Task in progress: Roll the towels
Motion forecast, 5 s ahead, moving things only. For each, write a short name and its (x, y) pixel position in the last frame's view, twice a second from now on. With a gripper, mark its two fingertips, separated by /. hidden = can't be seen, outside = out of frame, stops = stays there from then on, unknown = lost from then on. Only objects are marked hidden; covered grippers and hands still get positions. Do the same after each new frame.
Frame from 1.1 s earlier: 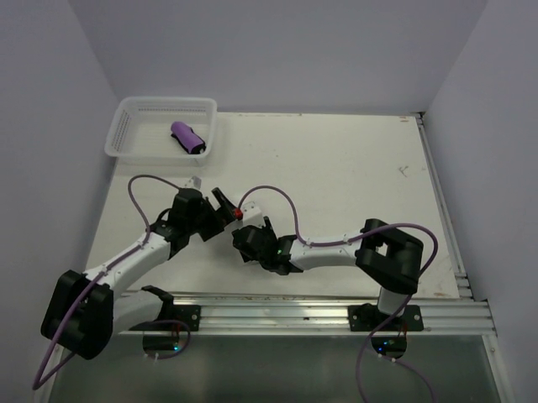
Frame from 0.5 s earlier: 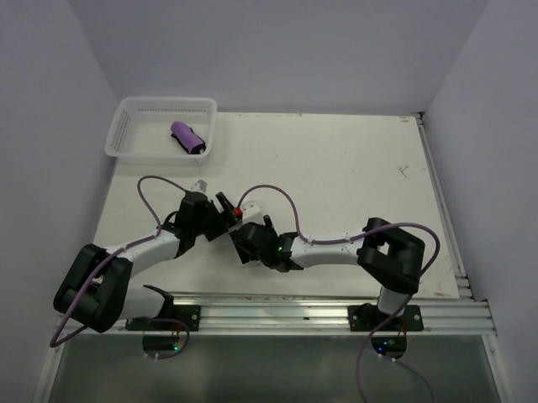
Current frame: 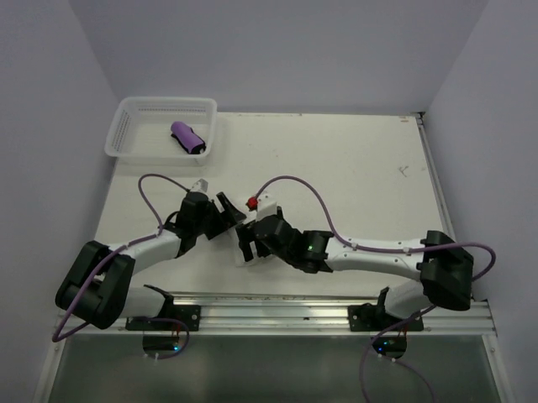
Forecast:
white rolled towel: (242, 232) (240, 230) (239, 229) (238, 229) (240, 231) (242, 233) (245, 235) (247, 236) (237, 231) (222, 220) (199, 183)
robot's left gripper: (226, 226)/(244, 216) (225, 226)/(243, 216) (219, 226)/(240, 216) (223, 216)/(244, 208) (233, 216)/(257, 211) (235, 219)/(260, 217) (239, 219)/(261, 221) (242, 219)/(258, 221) (230, 215)/(246, 215) (213, 205)/(228, 203) (189, 173)/(203, 169)
robot's right gripper: (240, 244)/(263, 231) (253, 249)/(260, 245) (247, 250)/(253, 246) (242, 250)/(248, 246) (239, 253)/(245, 249) (239, 252)/(244, 249) (240, 251)/(245, 248) (246, 254)/(261, 243) (271, 256)/(289, 244) (282, 251)/(302, 241) (289, 242)/(308, 236)

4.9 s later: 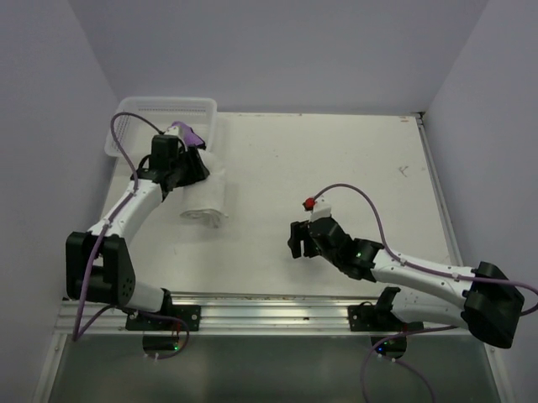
white rolled towel: (204, 188) (163, 152) (131, 129) (134, 130) (136, 127) (148, 129) (157, 131) stops
robot's left gripper: (193, 177)/(208, 173) (146, 146)/(158, 137) (112, 123)/(123, 112) (117, 130)/(127, 119) (120, 127)/(128, 116) (137, 130)/(145, 120) (143, 132)/(151, 123) (138, 136)/(153, 119) (118, 103)/(139, 87) (161, 134)/(187, 125) (174, 181)/(200, 177)
robot's right gripper: (289, 242)/(308, 236) (288, 241)/(307, 235) (287, 237)/(306, 232) (285, 234)/(303, 230) (278, 229)/(296, 225) (276, 225)/(293, 222) (274, 222)/(291, 220) (274, 223)/(291, 220) (277, 223)/(297, 219) (289, 199)/(316, 195) (329, 196)/(362, 197)

